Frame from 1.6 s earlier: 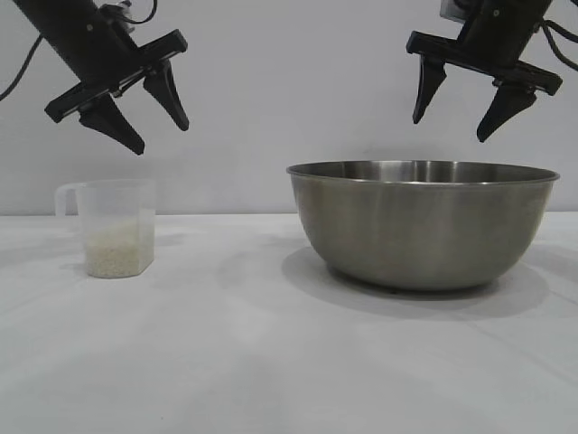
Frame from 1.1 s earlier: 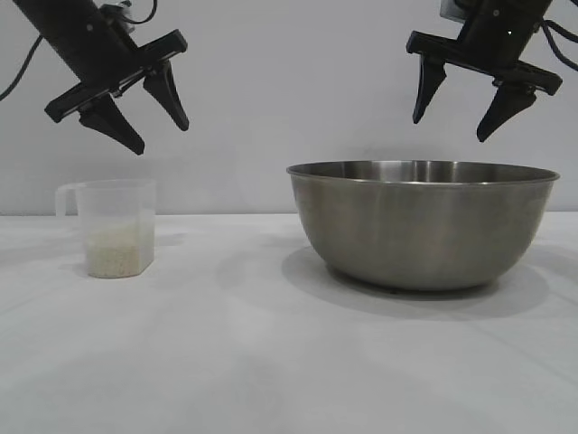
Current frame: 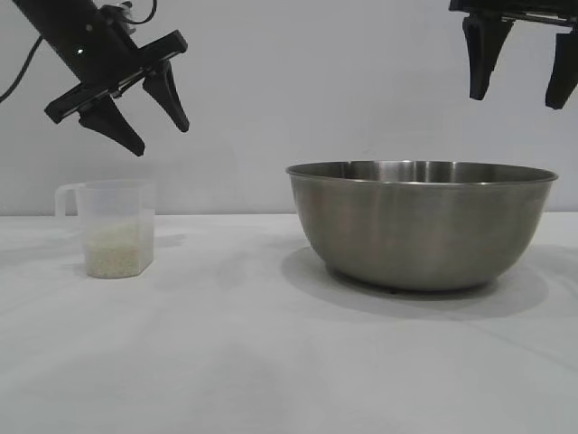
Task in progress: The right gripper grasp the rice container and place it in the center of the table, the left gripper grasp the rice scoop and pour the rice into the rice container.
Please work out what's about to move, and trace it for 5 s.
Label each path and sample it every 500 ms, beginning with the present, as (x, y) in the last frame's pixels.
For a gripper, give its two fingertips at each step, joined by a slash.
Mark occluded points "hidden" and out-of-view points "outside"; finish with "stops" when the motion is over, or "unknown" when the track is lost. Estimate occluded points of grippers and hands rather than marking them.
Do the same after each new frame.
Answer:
stainless steel bowl: (423, 223) (404, 219) (386, 215) (367, 211) (328, 222) (318, 227) stops
right gripper: (477, 99)/(554, 108) (474, 130)/(529, 136) (470, 160)/(504, 164) (467, 190)/(480, 191) (432, 203)/(445, 206) (387, 200)/(452, 213) (414, 136)/(496, 149) (456, 75)/(534, 84) outside outside outside

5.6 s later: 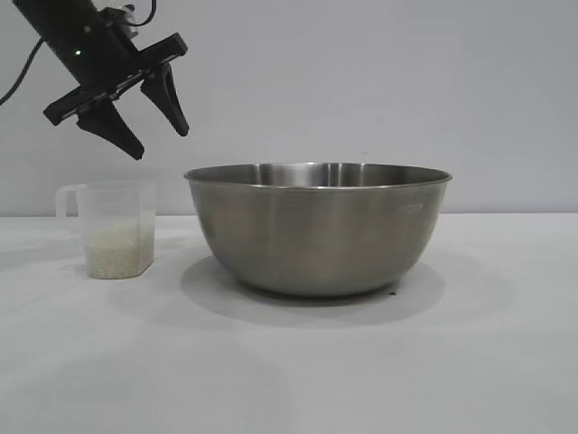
left gripper: (140, 158)/(185, 135) (77, 99)/(126, 81) (15, 40)/(67, 27) outside outside outside outside outside outside (33, 187)/(23, 160) (33, 216)/(29, 191)

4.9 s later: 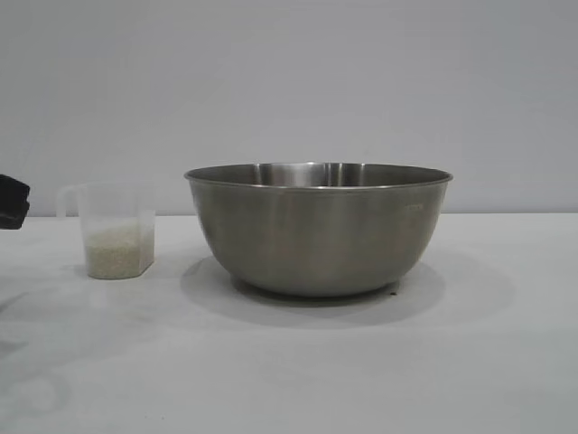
clear plastic rice scoop: (114, 228) (114, 228) (114, 228) (118, 228) (128, 227) (134, 202) (165, 127) (221, 74) (250, 88) (263, 96) (264, 94)
left gripper: (23, 217)/(28, 193) (63, 212)/(34, 182) (92, 215)/(57, 190) (107, 221)/(72, 195) (121, 224)/(85, 198) (131, 196)/(96, 168) (155, 119)/(134, 85) (214, 61)/(208, 30) (275, 52)/(274, 34) (307, 54)/(311, 41) (312, 53)/(318, 41)

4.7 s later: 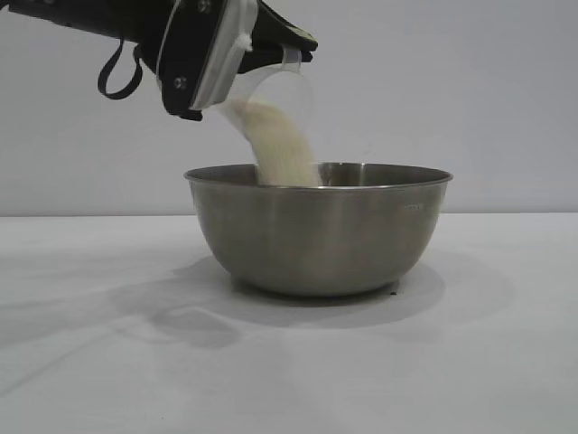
clear plastic rice scoop: (264, 98) (264, 92) (264, 87) (261, 74) (241, 36) (193, 40) (155, 98) (116, 157) (103, 205) (115, 228) (122, 231)
left gripper: (312, 57)/(317, 44) (313, 51)/(319, 39) (314, 45)/(320, 33) (308, 30)/(314, 18) (255, 2)/(257, 1) (211, 17)/(194, 0) (172, 72)/(155, 58) (134, 127)/(118, 118) (118, 177)/(101, 170) (120, 203)/(91, 191) (90, 227)/(57, 206)

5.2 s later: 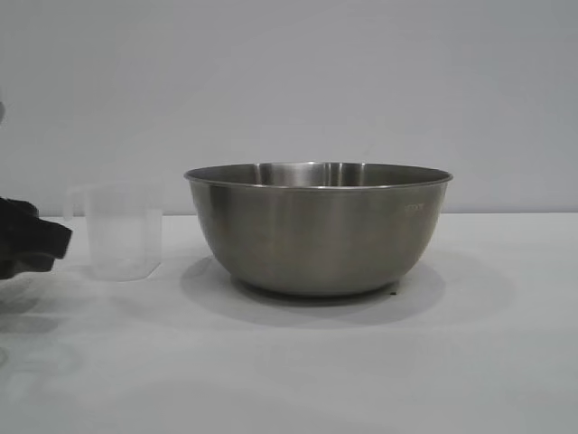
left gripper: (69, 241)/(38, 217) (40, 204)/(29, 145) (14, 163)/(38, 118) (3, 137)/(57, 141) outside outside outside outside outside outside outside

